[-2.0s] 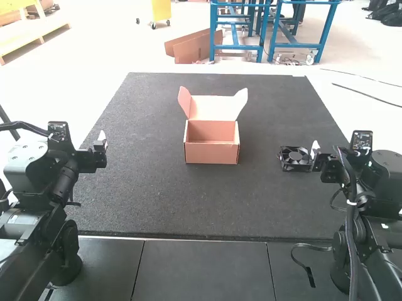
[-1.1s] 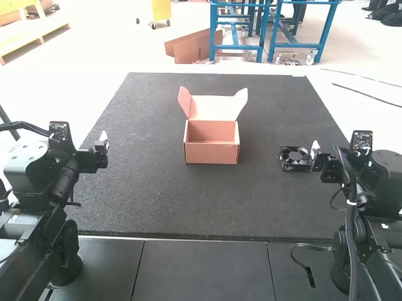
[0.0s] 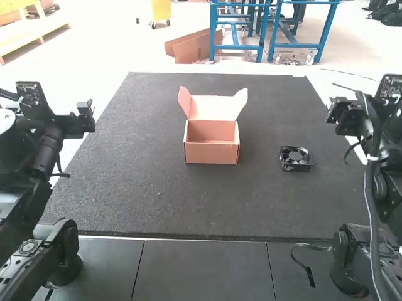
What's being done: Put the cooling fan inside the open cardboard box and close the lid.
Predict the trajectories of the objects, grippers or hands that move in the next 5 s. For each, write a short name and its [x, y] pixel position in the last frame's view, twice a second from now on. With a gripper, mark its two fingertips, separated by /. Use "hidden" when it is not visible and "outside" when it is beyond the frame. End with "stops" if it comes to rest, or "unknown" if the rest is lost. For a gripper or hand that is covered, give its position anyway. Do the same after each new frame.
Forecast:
robot's left gripper: [42, 95]/[86, 93] [40, 68]/[84, 68] [57, 79]/[97, 81] [73, 95]/[110, 95] [75, 95]/[111, 94] stops
robot's right gripper: [333, 95]/[373, 96] [332, 74]/[368, 81] [318, 97]/[350, 106] [320, 117]/[352, 120] [319, 137]/[349, 140] [315, 145]/[343, 147] [312, 153]/[339, 155] [309, 152]/[335, 154] [303, 154]/[329, 156] [304, 154]/[329, 156] [305, 159]/[331, 160]

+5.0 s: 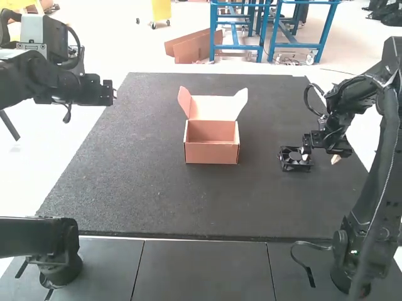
black cooling fan: [296, 159] [296, 159] [296, 155] [294, 139] [291, 124] [272, 111] [241, 116] [220, 116] [212, 119] [211, 126] [214, 134]
robot's left gripper: [76, 97]/[112, 95] [76, 97]/[112, 95] [76, 99]/[112, 97] [76, 97]/[112, 96] [78, 100]/[113, 98] [79, 105]/[114, 104] [79, 106]/[114, 105] [80, 110]/[114, 108] stops
robot's right gripper: [305, 159]/[331, 160] [307, 160]/[327, 162] [309, 161]/[309, 161] [308, 158]/[308, 158] [316, 133]/[316, 133] [288, 117]/[288, 117] [256, 120]/[256, 120] [233, 118]/[233, 118] [226, 122]/[226, 122] [224, 127]/[224, 127] [226, 132]/[226, 132]

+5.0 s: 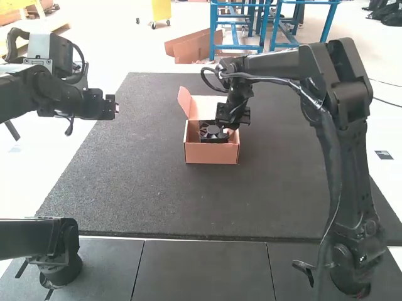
black cooling fan: [214, 134] [210, 146] stops
robot's left gripper: [80, 111]/[114, 109] [80, 110]/[114, 109] [97, 104]/[130, 104] [118, 99]/[147, 99] [130, 97]/[157, 97] [143, 94]/[168, 94] [155, 96]/[180, 96] stops
robot's right gripper: [226, 132]/[226, 132] [210, 118]/[232, 122] [223, 90]/[248, 93] [241, 90]/[267, 90] [254, 88]/[279, 89] [248, 85]/[272, 87] [246, 89]/[268, 91] [245, 90]/[263, 92] [245, 89]/[260, 91] [246, 90]/[255, 91] [245, 91]/[252, 92]

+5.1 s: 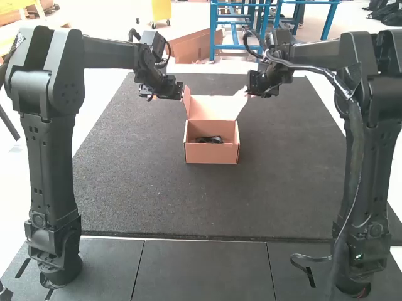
robot's left gripper: [155, 97]/[180, 97] [155, 97]/[180, 97] [159, 97]/[184, 98] [158, 99]/[183, 100] [158, 101]/[183, 101] [156, 94]/[182, 95] [157, 96]/[183, 97] [158, 105]/[184, 106] [159, 108]/[185, 109] [163, 115]/[189, 116] [159, 115]/[185, 118]
robot's right gripper: [244, 93]/[251, 94] [242, 93]/[245, 94] [244, 94]/[244, 94] [238, 95]/[238, 95] [234, 97]/[234, 97] [232, 102]/[232, 102] [235, 108]/[235, 108] [233, 115]/[233, 115] [232, 126]/[232, 126] [233, 128]/[233, 128] [239, 134]/[239, 134]

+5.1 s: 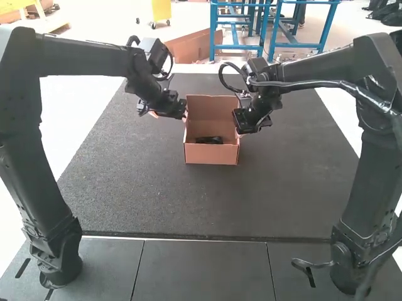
cardboard box with hinged lid: [212, 130] [212, 129] [212, 129] [212, 129] [212, 131] [212, 138] [212, 142] stops
robot's left gripper: [158, 115]/[185, 118] [147, 112]/[174, 115] [137, 86]/[166, 88] [164, 75]/[191, 78] [174, 90]/[200, 95] [181, 109]/[206, 115] [181, 131]/[205, 138] [172, 70]/[200, 73] [149, 62]/[179, 63] [109, 64]/[144, 65] [74, 88]/[113, 88]
robot's right gripper: [239, 134]/[239, 134] [229, 135]/[253, 130] [239, 114]/[264, 110] [250, 115]/[276, 112] [257, 112]/[284, 109] [256, 112]/[283, 109] [255, 112]/[282, 110] [266, 91]/[293, 91] [285, 78]/[316, 78] [299, 80]/[333, 80] [318, 89]/[357, 89]

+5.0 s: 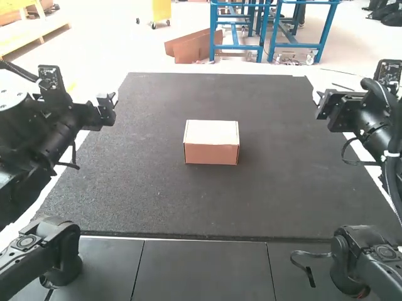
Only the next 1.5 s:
robot's left gripper: [74, 88]/[113, 88] [68, 105]/[109, 107] [80, 122]/[118, 127] [87, 137]/[122, 141]
robot's right gripper: [318, 89]/[357, 89] [321, 97]/[362, 97] [321, 120]/[360, 120] [314, 145]/[349, 145]

